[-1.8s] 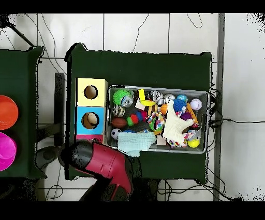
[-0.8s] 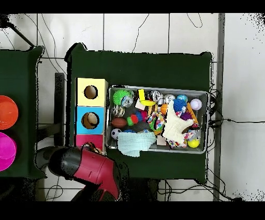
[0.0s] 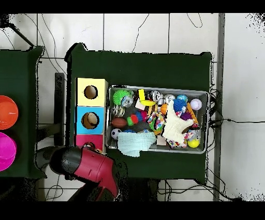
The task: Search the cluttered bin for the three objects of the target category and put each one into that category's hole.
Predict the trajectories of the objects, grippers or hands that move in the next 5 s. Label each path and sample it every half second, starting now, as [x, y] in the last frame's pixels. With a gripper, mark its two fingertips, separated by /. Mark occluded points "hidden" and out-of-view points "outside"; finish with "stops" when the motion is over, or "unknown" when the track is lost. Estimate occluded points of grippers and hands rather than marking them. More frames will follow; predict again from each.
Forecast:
magenta bowl: [2, 152] [2, 152] [2, 152] [2, 152] [1, 147] [0, 140] hidden hidden hidden hidden hidden
gripper: [99, 154]/[100, 156] [99, 153]/[100, 155] [97, 149]/[98, 150] [95, 145]/[99, 151] [94, 143]/[99, 150] [93, 141]/[98, 148] [92, 143]/[97, 151] [88, 147]/[93, 154] [96, 144]/[100, 152] [122, 139]/[126, 147] [135, 137]/[139, 145]

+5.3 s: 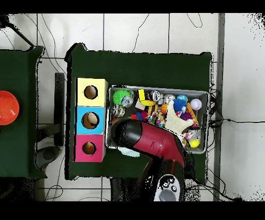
light blue cloth: [136, 142] [136, 142] [136, 142] [136, 142] [136, 142] [136, 142] [136, 142] [138, 142] [143, 138] [148, 135] [148, 134]
gripper: [137, 131]/[142, 138] [140, 119]/[145, 126] [142, 117]/[147, 123] [138, 122]/[143, 128] [134, 129]/[140, 134] [132, 133]/[138, 138] [135, 136]/[136, 137] [141, 133]/[141, 133] [153, 132]/[153, 132] [160, 135]/[160, 135] [160, 134]/[160, 134]

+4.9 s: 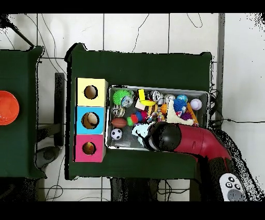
light blue cloth: [147, 134] [148, 134] [152, 137] [154, 142] [152, 145] [149, 146] [145, 143] [139, 141] [132, 139] [130, 137] [131, 136]
gripper: [161, 134]/[161, 134] [164, 138]/[164, 138] [171, 139]/[171, 139] [174, 144]/[174, 144] [175, 148]/[175, 148] [171, 150]/[171, 150] [161, 146]/[161, 146] [150, 141]/[150, 141] [140, 140]/[140, 140] [135, 139]/[136, 140] [131, 135]/[139, 140]

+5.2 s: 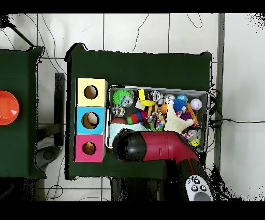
clear ball with blue toy: [127, 101] [127, 101] [127, 101] [127, 101] [127, 101] [127, 98] [128, 96] [127, 97] [127, 98] [127, 101] [129, 103]
gripper: [131, 135]/[139, 139] [125, 129]/[133, 133] [125, 126]/[133, 129] [127, 123]/[134, 127] [125, 119]/[131, 122] [121, 115]/[128, 119] [122, 114]/[128, 118] [124, 115]/[125, 116] [126, 113]/[126, 113] [135, 110]/[135, 110] [141, 106]/[144, 109]

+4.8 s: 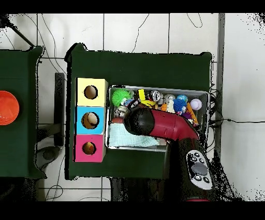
gripper: [142, 107]/[143, 108] [136, 105]/[143, 110] [133, 105]/[139, 110] [133, 103]/[139, 107] [126, 101]/[132, 105] [120, 100]/[127, 104] [127, 103]/[134, 108] [144, 100]/[151, 106] [154, 98]/[161, 105] [164, 98]/[170, 104] [161, 97]/[168, 103]

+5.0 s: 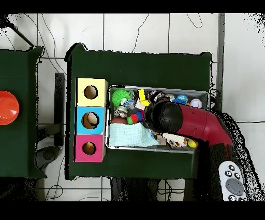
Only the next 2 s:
gripper: [162, 97]/[169, 103] [154, 97]/[161, 103] [146, 96]/[154, 102] [148, 94]/[156, 100] [149, 98]/[156, 103]

